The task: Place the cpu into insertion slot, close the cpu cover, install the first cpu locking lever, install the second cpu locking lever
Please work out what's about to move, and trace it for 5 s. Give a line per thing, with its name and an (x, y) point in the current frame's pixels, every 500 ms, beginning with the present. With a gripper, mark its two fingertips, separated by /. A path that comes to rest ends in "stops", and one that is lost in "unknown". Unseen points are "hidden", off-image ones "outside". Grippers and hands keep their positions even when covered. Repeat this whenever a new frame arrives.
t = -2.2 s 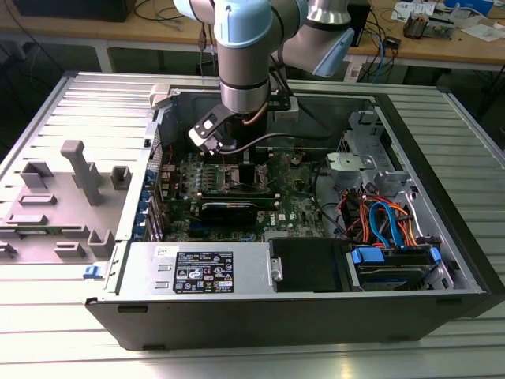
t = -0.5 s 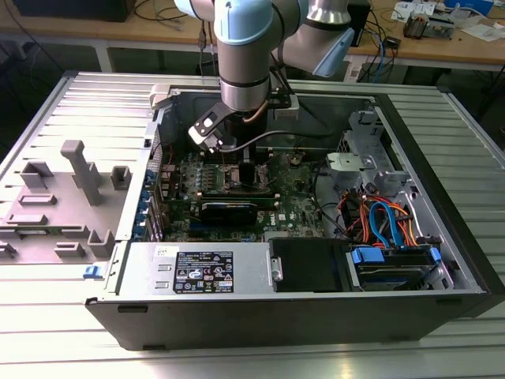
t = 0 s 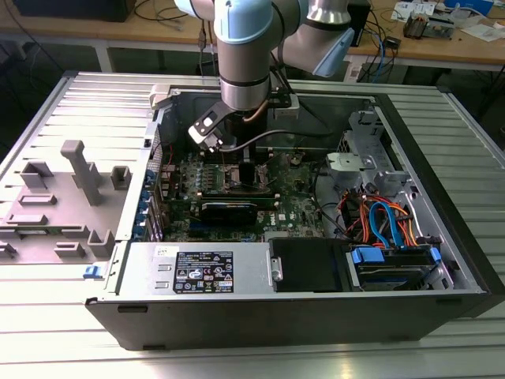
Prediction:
gripper: (247, 186)/(247, 166) (248, 181)/(247, 164) (248, 177)/(247, 168) (247, 172)/(247, 172) (247, 172)/(247, 172) (246, 172)/(246, 172) (245, 172)/(245, 172) (245, 173)/(245, 172) (245, 173)/(245, 172) (246, 171)/(246, 170) (246, 165)/(246, 165)

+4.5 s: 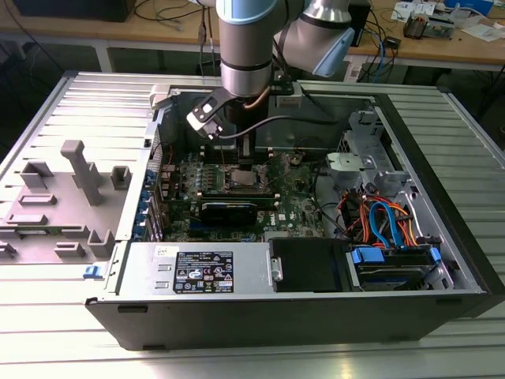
gripper: (246, 171)/(246, 170) (246, 165)/(246, 165) (246, 161)/(246, 161) (247, 156)/(247, 156) (247, 154)/(247, 154) (250, 154)/(250, 154) (254, 154)/(254, 154) (258, 154)/(257, 154) (262, 155)/(262, 154) (266, 155)/(266, 154) (271, 155)/(270, 154)

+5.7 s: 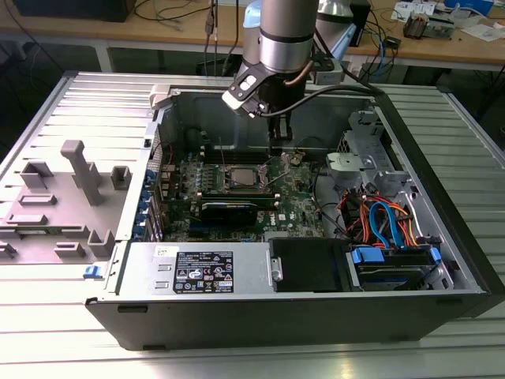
gripper: (276, 155)/(276, 154) (279, 155)/(279, 154) (282, 155)/(282, 154) (282, 155)/(282, 154) (282, 155)/(282, 154) (284, 155)/(284, 154) (289, 155)/(289, 154) (291, 155)/(291, 154) stops

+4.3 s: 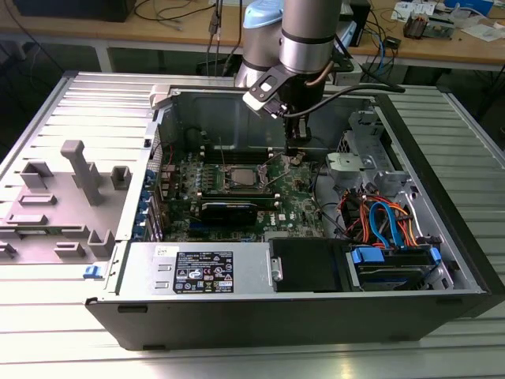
gripper: (291, 155)/(291, 154) (292, 155)/(292, 155) (295, 155)/(295, 155) (296, 155)/(296, 155) (300, 155)/(300, 155) (300, 158)/(300, 157) (299, 161)/(299, 161) (299, 161)/(299, 161) (298, 162)/(298, 162) (295, 163)/(295, 163) (290, 163)/(290, 163)

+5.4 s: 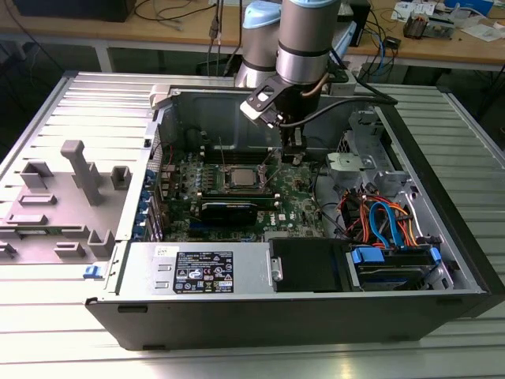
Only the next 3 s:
metal CPU socket cover: (271, 166) (268, 165) (265, 164) (260, 166) (247, 174) stops
gripper: (287, 161)/(287, 161) (283, 160)/(282, 160) (275, 160)/(275, 160) (272, 160)/(272, 160) (268, 160)/(268, 160) (258, 163)/(258, 162) (248, 166)/(248, 166)

